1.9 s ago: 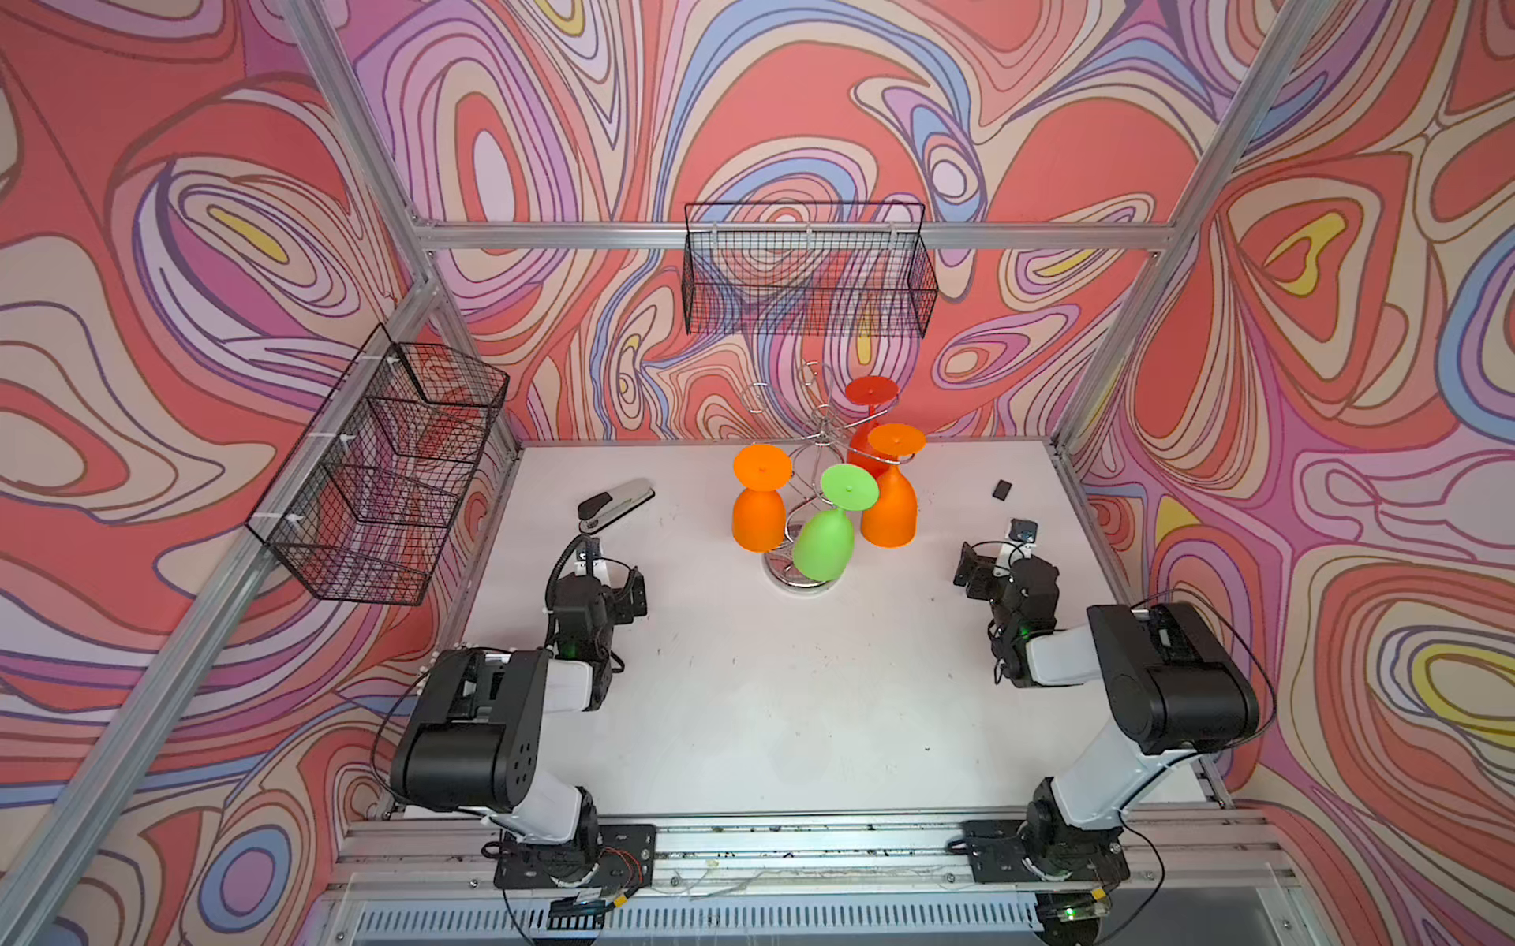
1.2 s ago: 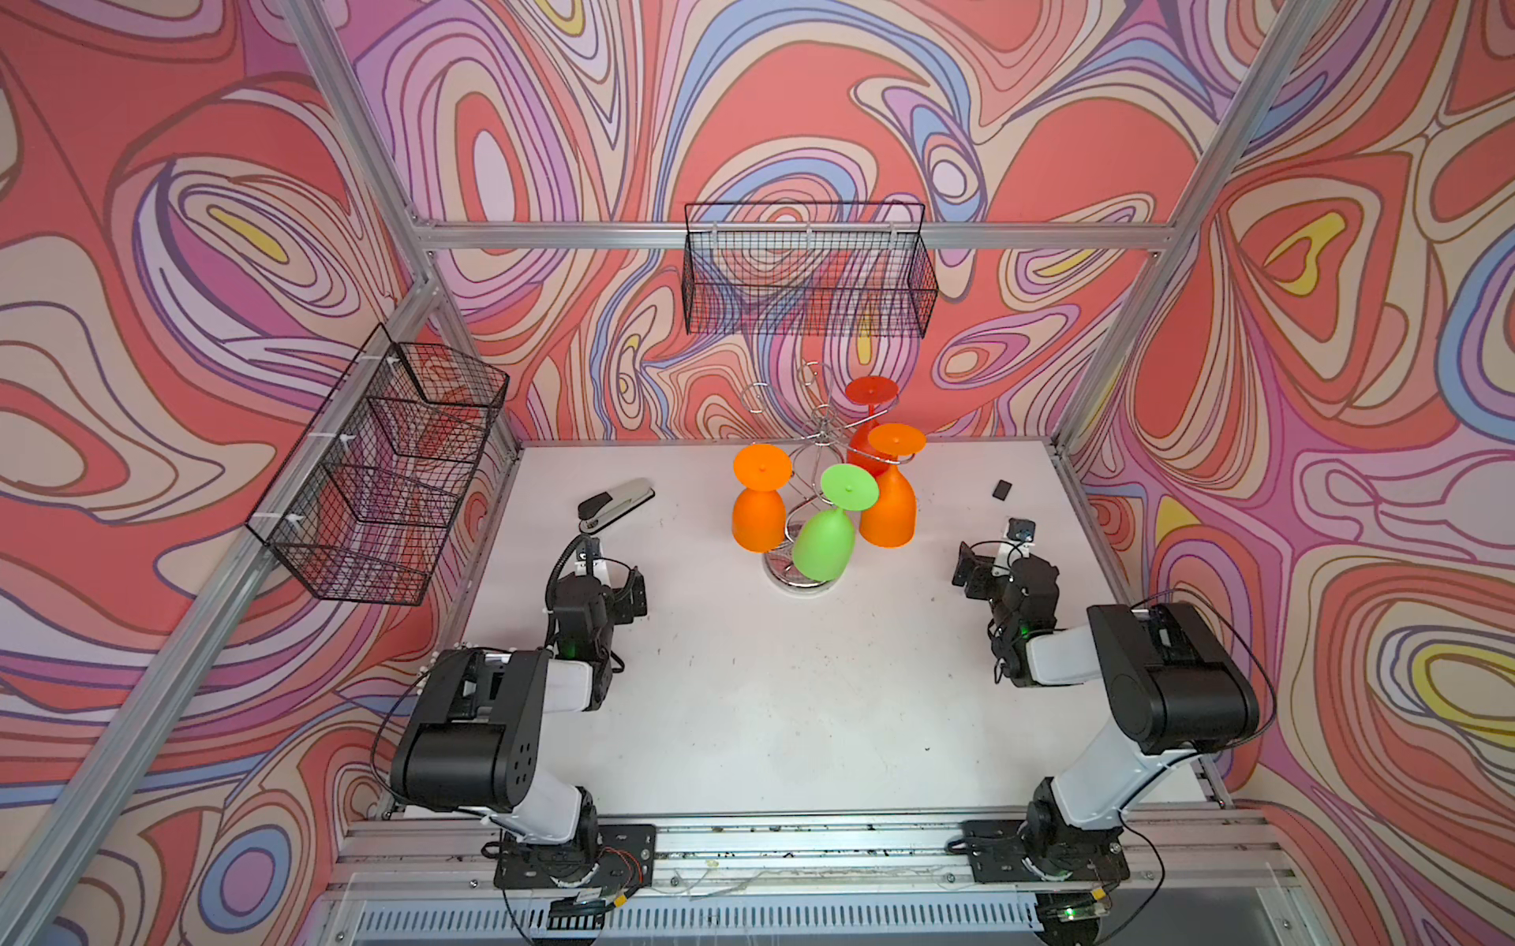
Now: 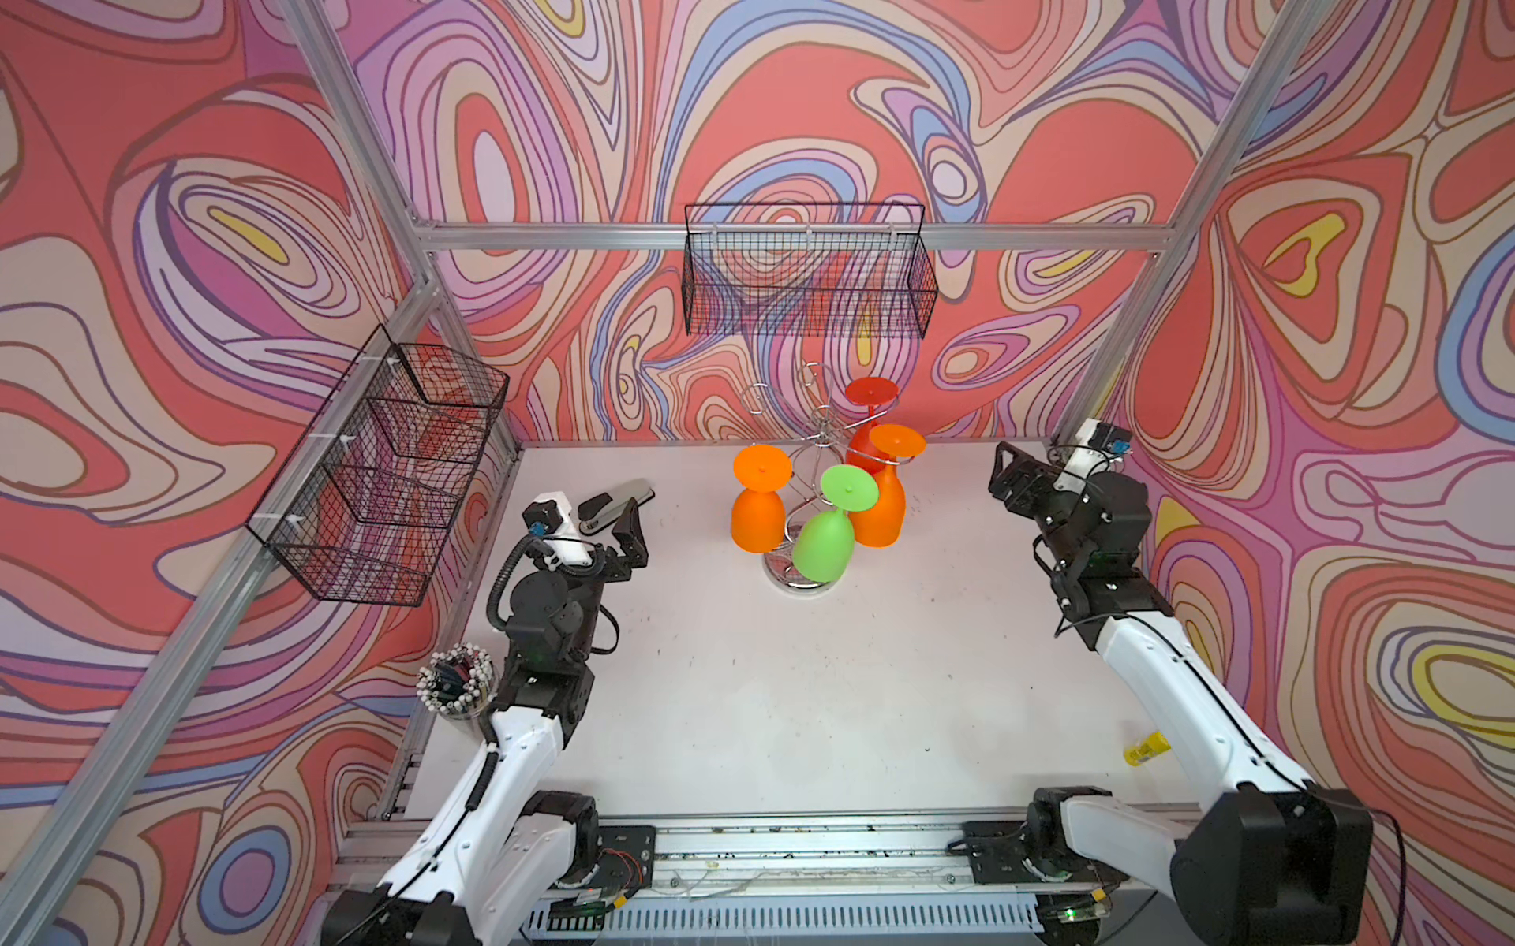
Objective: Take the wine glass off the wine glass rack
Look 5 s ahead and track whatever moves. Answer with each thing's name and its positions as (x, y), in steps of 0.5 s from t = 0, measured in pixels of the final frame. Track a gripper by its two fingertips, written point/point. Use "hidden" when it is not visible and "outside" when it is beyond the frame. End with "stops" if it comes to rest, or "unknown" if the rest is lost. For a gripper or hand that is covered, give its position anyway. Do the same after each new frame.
robot's left gripper: (568, 508)/(631, 501) (617, 507)/(666, 507) stops
robot's right gripper: (999, 445)/(1051, 464) (983, 357)/(1003, 384) (953, 350)/(959, 377) (918, 362)/(927, 386) (892, 365)/(902, 387) (887, 365)/(895, 383) (883, 367)/(890, 382) stops

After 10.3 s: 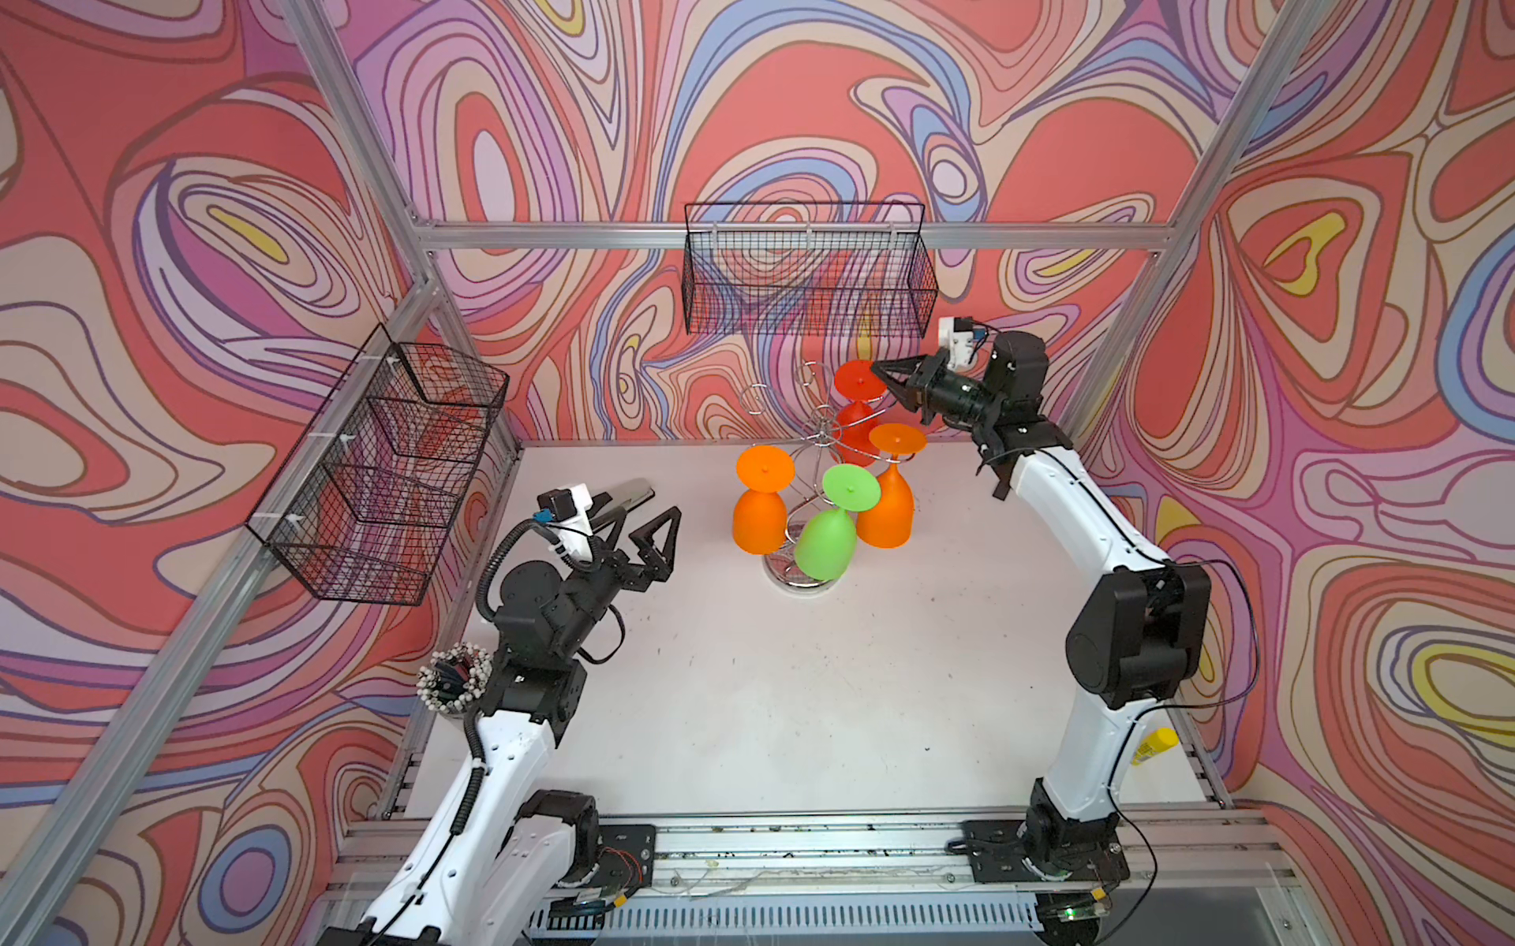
red wine glass: (857, 416) (860, 409) (866, 407) (886, 407) (932, 409) (975, 412) (967, 376) (942, 348) (891, 352) (866, 361) (859, 364)
robot's left gripper: (624, 510)/(674, 511) (624, 510)/(674, 511) (624, 510)/(674, 511) (624, 510)/(674, 511) (625, 510)/(675, 512) (626, 510)/(676, 513) (662, 463)/(700, 476) (769, 388)/(775, 407) (797, 375)/(794, 393) (818, 373)/(811, 392) (816, 379)/(813, 386)
robot's right gripper: (873, 365)/(873, 365) (876, 353)/(876, 353) (877, 353)/(877, 353) (892, 359)/(892, 359) (946, 349)/(946, 349) (1006, 359)/(1006, 359) (1067, 326)/(1067, 326) (1020, 319)/(1020, 319) (983, 330)/(983, 330) (948, 337)/(948, 337) (950, 335)/(950, 335)

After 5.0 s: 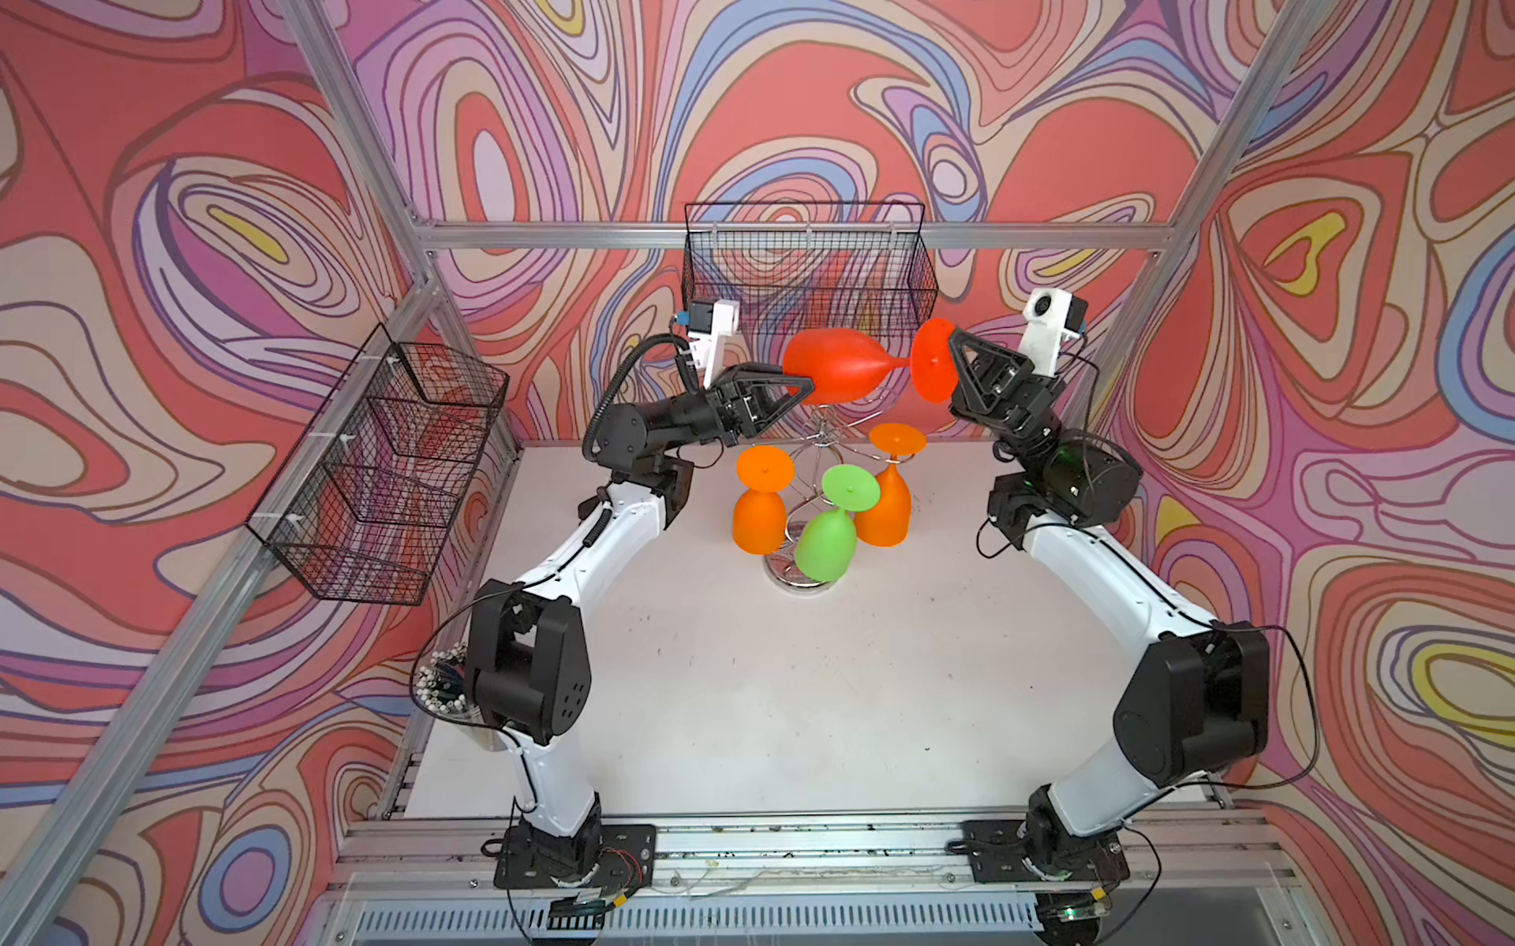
red wine glass: (859, 364) (850, 364) (846, 381) (852, 444) (862, 531) (867, 602) (850, 645) (839, 651) stops
robot's left gripper: (816, 379)/(813, 386) (809, 384)/(809, 385) (805, 400)/(804, 401) (825, 449)/(826, 451) (847, 561)/(848, 563) (855, 618)/(856, 620) (844, 659)/(845, 662) (846, 670)/(847, 672) (842, 667)/(845, 681) (839, 639)/(849, 688) (808, 577)/(830, 635)
robot's right gripper: (950, 335)/(950, 335) (949, 321)/(947, 321) (957, 327)/(950, 329) (1033, 376)/(1068, 394) (1039, 427)/(1083, 446) (1039, 437)/(1084, 457) (1041, 442)/(1087, 462) (1051, 445)/(1097, 466) (1051, 446)/(1098, 467) (1045, 453)/(1091, 474) (1033, 452)/(1077, 472)

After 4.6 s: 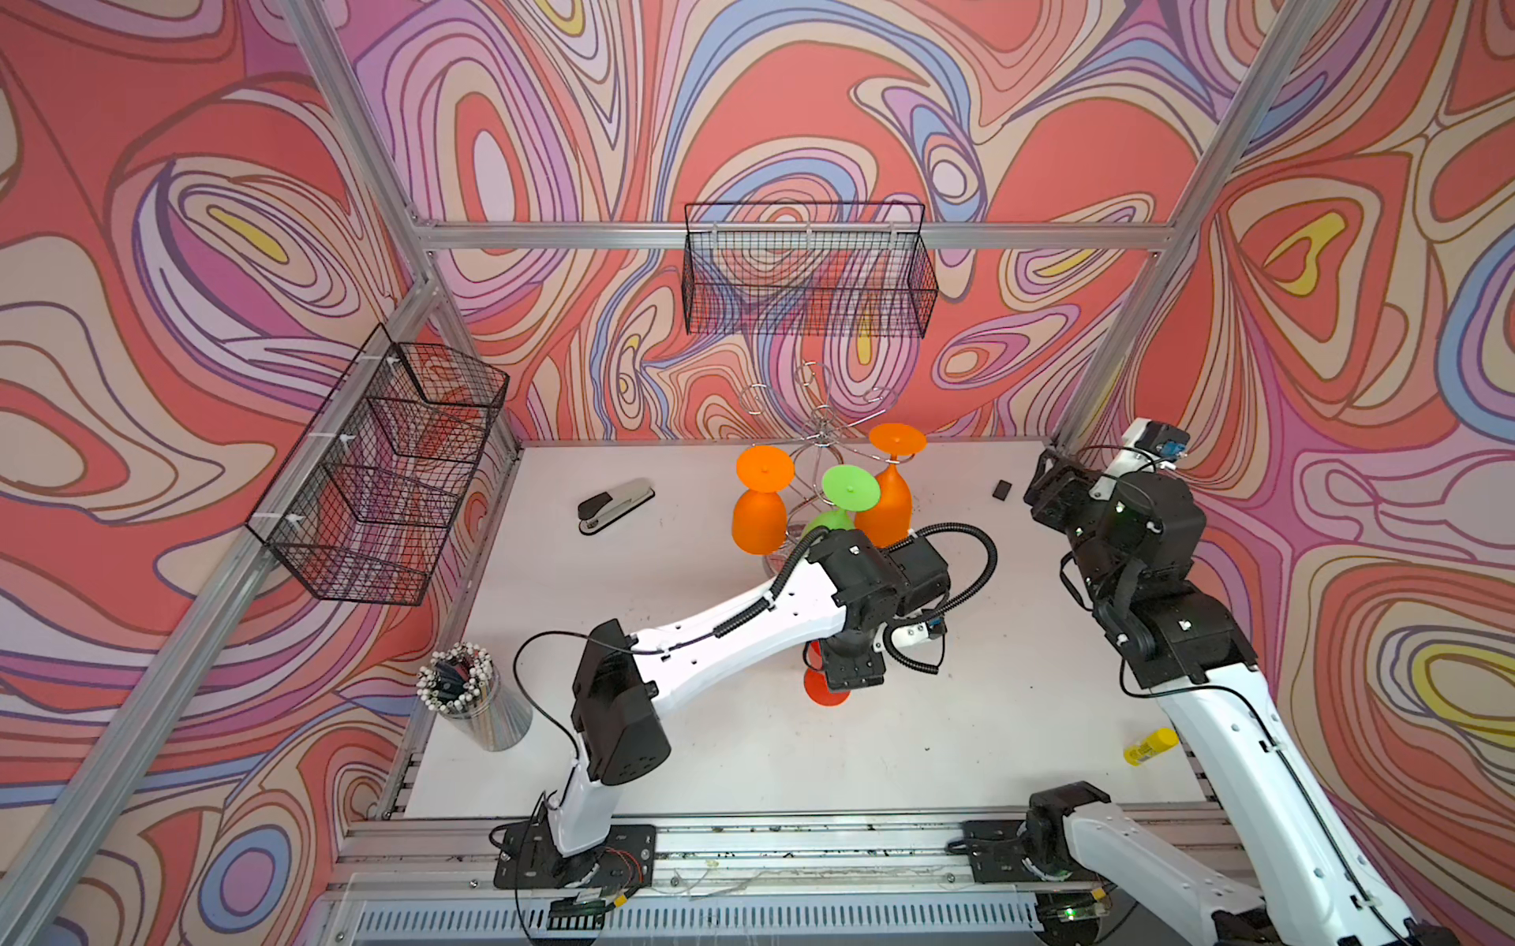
robot's left gripper: (837, 632)/(848, 682) (783, 550)/(814, 604) (615, 474)/(697, 490) (548, 477)/(624, 461) (573, 476)/(643, 463) stops
robot's right gripper: (1045, 453)/(1091, 474) (1023, 448)/(1065, 467) (964, 417)/(987, 436) (947, 406)/(949, 430) (932, 413)/(934, 435) (912, 423)/(915, 441) (910, 427)/(911, 436) (908, 433)/(908, 435) (908, 431)/(908, 431) stops

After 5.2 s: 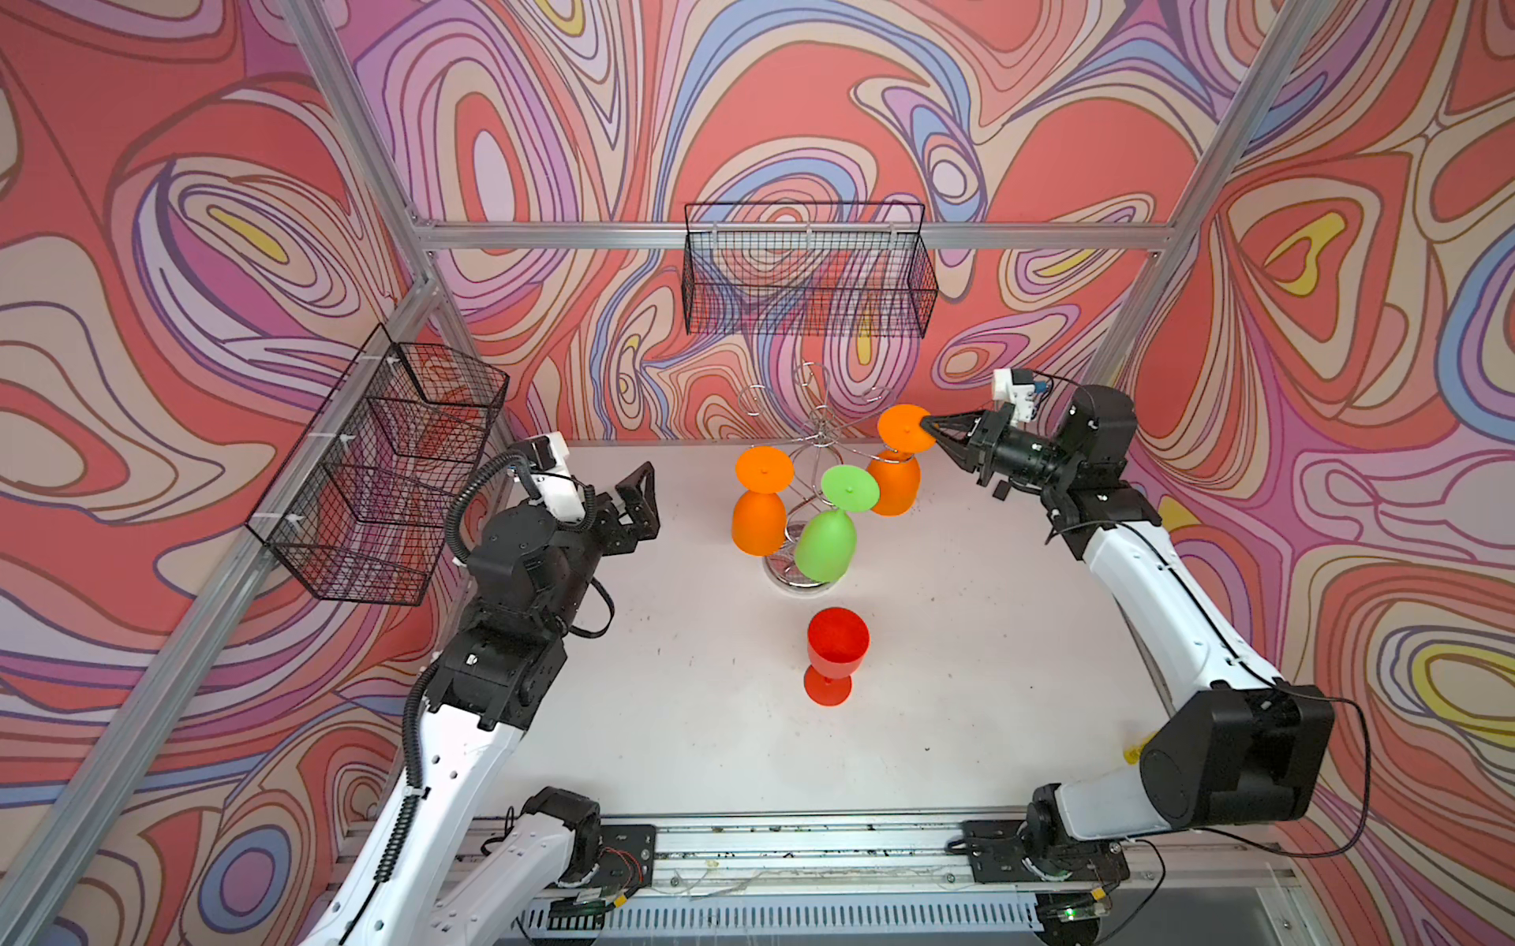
orange wine glass: (897, 466) (897, 480) (895, 480) (881, 485) (871, 480) (871, 473) (881, 467) (891, 460) (911, 449) (972, 437) (997, 421)
robot's left gripper: (575, 478)/(646, 467) (577, 478)/(647, 467) (578, 478)/(648, 468) (578, 478)/(648, 468) (579, 482)/(650, 472) (579, 482)/(650, 472) (582, 482)/(652, 472) (583, 482)/(652, 473) (584, 482)/(654, 473) (591, 482)/(660, 475) (677, 464)/(730, 482)
robot's right gripper: (923, 421)/(923, 421) (923, 436)/(923, 436) (922, 436)/(922, 436) (906, 441)/(906, 441) (896, 434)/(896, 434) (895, 426)/(895, 426) (896, 420)/(896, 420) (901, 420)/(901, 420) (939, 406)/(939, 406) (1001, 409)/(1001, 409) (1059, 366)/(1059, 366)

